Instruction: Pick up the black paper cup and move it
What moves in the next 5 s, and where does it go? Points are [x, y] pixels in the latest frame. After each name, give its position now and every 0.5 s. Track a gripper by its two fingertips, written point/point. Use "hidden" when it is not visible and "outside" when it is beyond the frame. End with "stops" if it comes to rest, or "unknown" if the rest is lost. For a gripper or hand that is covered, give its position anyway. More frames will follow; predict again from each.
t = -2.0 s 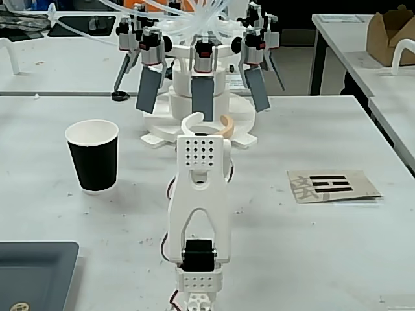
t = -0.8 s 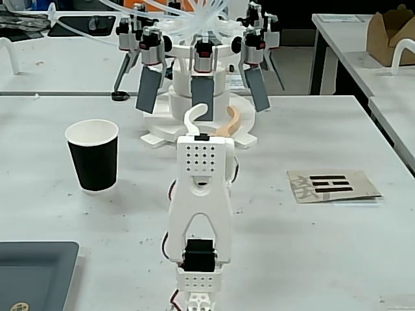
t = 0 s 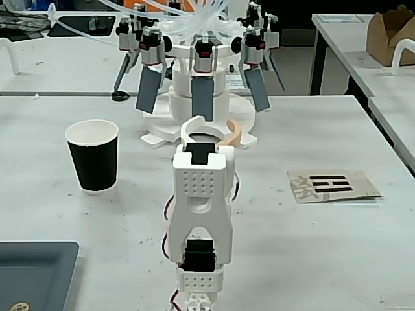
white and tan robot gripper: [202, 119]/[229, 122] [178, 132]/[219, 136] [117, 148]/[193, 139] [83, 164]/[169, 143] [66, 151]/[151, 128] [62, 148]/[144, 126] [54, 155]/[133, 133] [49, 154]/[125, 132] [41, 154]/[117, 132] [46, 149]/[115, 133] [61, 141]/[115, 133]

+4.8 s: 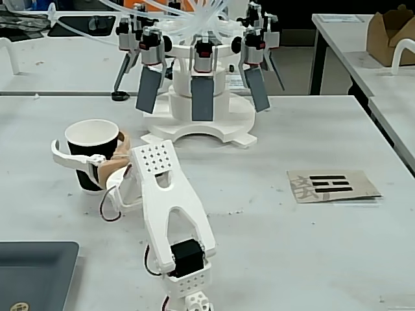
black paper cup: [93, 156] [94, 155] [101, 154] [104, 148] [122, 141] [139, 137] [156, 133] [173, 130] [189, 131] [200, 129] [203, 124]
white and tan robot gripper: [56, 143]/[115, 133] [70, 138]/[115, 133] [82, 135]/[115, 133] [87, 128]/[118, 126] [106, 122]/[137, 120] [124, 118]/[156, 117] [143, 114]/[174, 114] [161, 112]/[193, 112] [177, 112]/[209, 114] [189, 109]/[220, 111] [194, 103]/[224, 106]

